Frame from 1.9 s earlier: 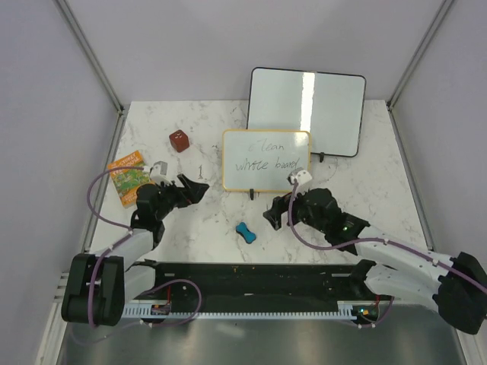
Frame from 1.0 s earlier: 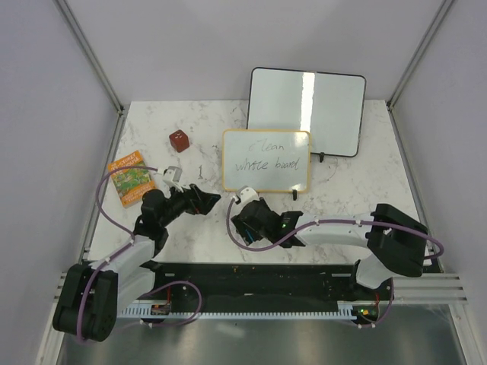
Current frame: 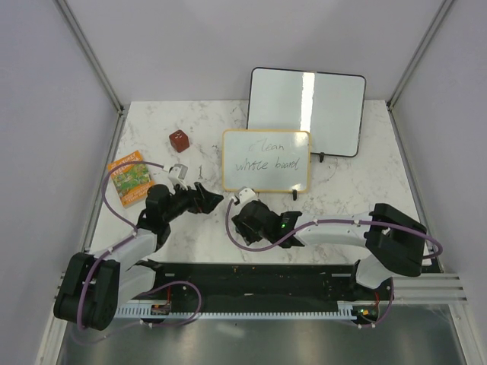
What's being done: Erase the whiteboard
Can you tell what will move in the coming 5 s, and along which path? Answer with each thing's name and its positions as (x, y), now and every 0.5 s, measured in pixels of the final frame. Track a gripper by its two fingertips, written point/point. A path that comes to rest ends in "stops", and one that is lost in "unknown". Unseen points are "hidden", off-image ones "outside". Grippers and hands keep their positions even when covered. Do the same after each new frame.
robot's left gripper: (206, 194)/(222, 196) (207, 192)/(222, 195) (206, 186)/(222, 187) (216, 157)/(230, 157) (223, 148)/(234, 148) (233, 138)/(233, 138) (231, 138)/(231, 138) stops
robot's right gripper: (243, 233)/(255, 224) (245, 234)/(249, 231) (254, 223)/(254, 223) (279, 183)/(279, 183) (281, 164)/(281, 164) (290, 157)/(290, 157) (288, 158)/(288, 158) (264, 166)/(264, 166) (243, 173)/(243, 173) (252, 170)/(252, 170) (284, 158)/(284, 158)

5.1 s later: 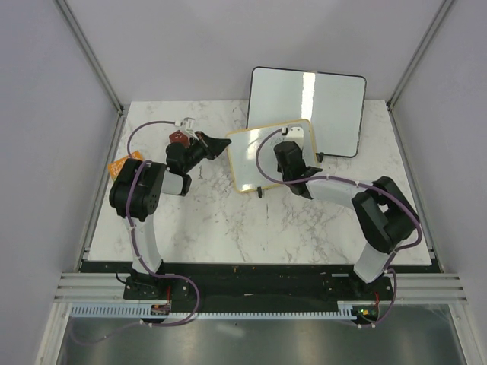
blue bone-shaped eraser: hidden hidden hidden hidden hidden hidden hidden (249, 141) hidden hidden (272, 135)
robot's right gripper: (288, 157)/(288, 157) (313, 158)/(313, 158) (310, 159)/(310, 159) (297, 156)/(297, 156) (289, 144)/(289, 144) (283, 139)/(283, 139) (277, 139)/(277, 139) (249, 147)/(249, 147) (270, 138)/(270, 138) (291, 135)/(291, 135) (274, 140)/(274, 140)

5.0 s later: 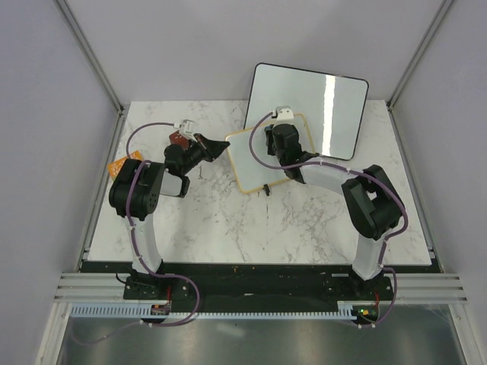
blue bone-shaped eraser: (272, 135) (249, 138) (273, 138) hidden hidden hidden hidden hidden hidden hidden (289, 174)
robot's left gripper: (229, 143)/(229, 143) (228, 144)/(228, 144) (229, 144)/(229, 144) (229, 143)/(229, 143) (229, 144)/(229, 144) (228, 143)/(228, 143) (229, 144)/(229, 144) (229, 145)/(229, 145) (230, 146)/(230, 146) (226, 156)/(234, 158) (215, 157)/(226, 159)
robot's right gripper: (271, 140)/(271, 140) (251, 143)/(251, 143) (274, 143)/(274, 143) (264, 159)/(264, 159) (249, 176)/(249, 176) (250, 173)/(250, 173) (268, 142)/(268, 142) (287, 135)/(287, 135) (293, 145)/(293, 145) (298, 159)/(298, 159) (291, 178)/(291, 178)

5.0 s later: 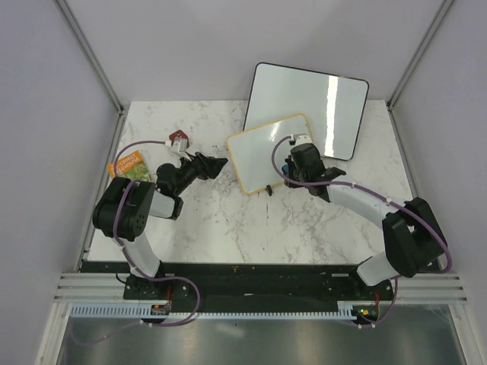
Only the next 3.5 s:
blue bone-shaped eraser: (288, 173) (297, 207) stops
small yellow-framed whiteboard: (272, 154) (272, 154) (272, 154) (272, 154) (272, 153) (266, 151) stops
robot's right gripper: (291, 178)/(291, 178) (287, 203)/(308, 201) (310, 187)/(310, 187) (315, 171)/(315, 171) (313, 171)/(313, 171) (301, 176)/(301, 176) (298, 176)/(298, 176) (301, 168)/(318, 170)

